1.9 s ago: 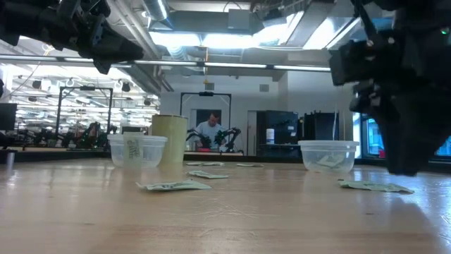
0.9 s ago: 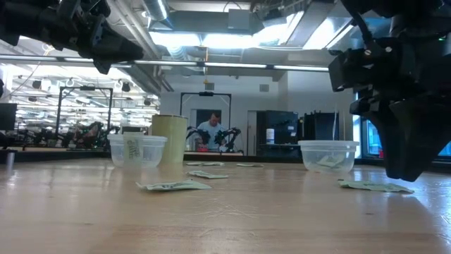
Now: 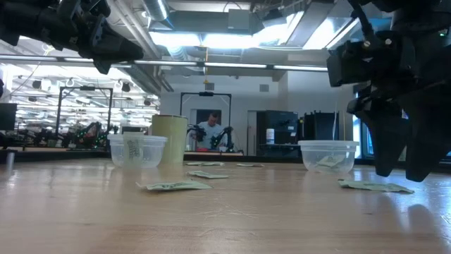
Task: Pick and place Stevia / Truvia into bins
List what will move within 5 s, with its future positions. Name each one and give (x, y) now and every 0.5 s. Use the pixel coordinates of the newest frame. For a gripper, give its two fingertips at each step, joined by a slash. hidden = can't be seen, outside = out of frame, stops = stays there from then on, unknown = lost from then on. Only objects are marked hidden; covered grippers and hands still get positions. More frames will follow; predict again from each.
green sweetener packet: (376, 186) (368, 186) (367, 186) (367, 186) (368, 186) (367, 186) (367, 187) (370, 185) (339, 136) (326, 139) (328, 159)
robot's right gripper: (414, 180)/(383, 175) (415, 194)/(394, 188) (415, 195)/(394, 189) (410, 195)/(386, 187) (401, 192)/(388, 188) (398, 200)/(390, 197) (401, 206)/(392, 203) (395, 199)/(395, 199) (347, 101)/(347, 101) (345, 130)/(345, 130) (344, 145)/(344, 145)

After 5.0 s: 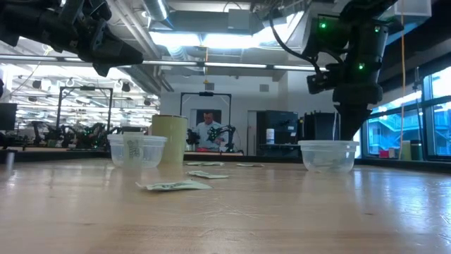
green sweetener packet: (207, 175) (207, 175) (207, 175) (207, 175) (208, 173) (210, 169) (202, 157) (179, 100) (155, 110) (141, 141) (140, 156)
robot's left gripper: (143, 60)/(142, 57) (144, 55)/(144, 51) (161, 65)/(158, 62) (197, 108)/(192, 107) (199, 161)/(195, 162) (199, 176)/(195, 178) (194, 175)/(193, 175) (179, 100)/(179, 100) (150, 112)/(150, 112) (137, 143)/(137, 144) (157, 112)/(156, 110)
robot's right gripper: (344, 145)/(344, 145) (326, 114)/(328, 113) (328, 93)/(329, 94) (320, 85)/(321, 86) stops

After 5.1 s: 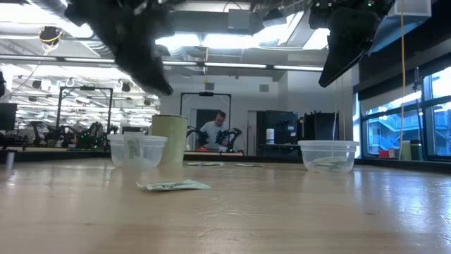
green sweetener packet: (175, 186) (175, 186) (175, 186) (175, 186) (175, 186) (175, 186) (178, 184) (176, 150) (174, 116) (162, 101) (153, 133)
robot's left gripper: (169, 93)/(167, 89) (168, 92)/(157, 88) (146, 131)/(124, 136) (151, 154)/(121, 168) (157, 150)/(129, 164) (159, 179)/(135, 189) (152, 199)/(138, 203) (145, 202)/(143, 203) (158, 127)/(158, 127) (154, 98)/(154, 98) (149, 129)/(149, 129)

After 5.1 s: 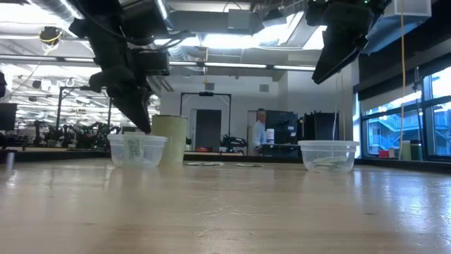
green sweetener packet: (151, 139) (147, 147) (144, 155) stops
green sweetener packet: (250, 165) (250, 165) (250, 165) (250, 165) (250, 165) (250, 165) (250, 165) (250, 165) (254, 156) (261, 141) (267, 126)
robot's left gripper: (148, 132)/(148, 132) (143, 146)/(143, 146) (153, 118)/(152, 118) (146, 55)/(145, 53) (132, 44)/(132, 42) (127, 58)/(127, 56) stops
robot's right gripper: (314, 81)/(316, 84) (314, 81)/(317, 84) (302, 73)/(303, 76) (267, 86)/(269, 88) (260, 149)/(262, 146) (254, 151)/(258, 150) (254, 150)/(258, 150) (256, 159)/(259, 159) (257, 172)/(260, 171) (258, 173)/(259, 173) (267, 129)/(267, 129)

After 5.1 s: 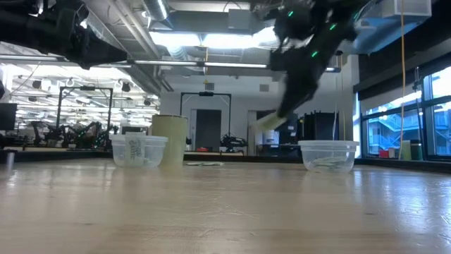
green sweetener packet: (268, 123) (321, 123) (327, 155) (328, 159) stops
green sweetener packet: (197, 164) (197, 164) (197, 164) (197, 164) (197, 164) (197, 164) (197, 164) (197, 164) (198, 163) (201, 161) (208, 131)
robot's left gripper: (127, 59)/(127, 57) (127, 60)/(127, 58) (127, 60)/(127, 59) (129, 50)/(129, 48) (145, 53)/(144, 51) (199, 82)/(198, 82) (202, 138)/(202, 138) (197, 154)/(198, 155) (194, 164)/(194, 165) (194, 164)/(194, 164) (202, 133)/(202, 133)
robot's right gripper: (278, 119)/(278, 119) (332, 114)/(332, 114) (341, 144)/(341, 144) (328, 127)/(331, 127) (315, 73)/(315, 78) (314, 82)/(314, 87) (314, 91)/(315, 95) (315, 92)/(316, 96) stops

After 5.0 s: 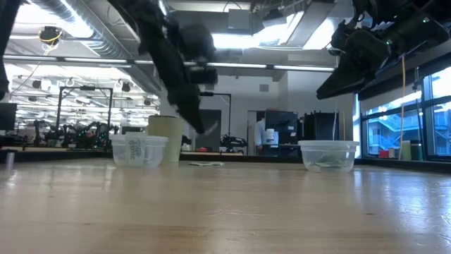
green sweetener packet: (208, 131) (167, 115) (145, 141) (143, 153) stops
green sweetener packet: (202, 164) (202, 164) (202, 164) (202, 164) (202, 164) (202, 164) (202, 164) (201, 163) (199, 150) (177, 106) (150, 133)
robot's left gripper: (202, 133)/(202, 133) (150, 115)/(150, 115) (137, 138)/(136, 138) (146, 128)/(146, 129) (193, 113)/(193, 113) (200, 148)/(198, 150) (199, 160)/(199, 161) (199, 165)/(199, 165) (197, 150)/(197, 150) (175, 106)/(175, 106) (149, 130)/(149, 130)
robot's right gripper: (317, 94)/(317, 98) (319, 97)/(319, 101) (319, 97)/(319, 101) (320, 99)/(320, 102) (320, 99)/(321, 102) (321, 99)/(321, 103) (321, 100)/(322, 104) (321, 100)/(322, 104) (323, 102)/(323, 105) stops

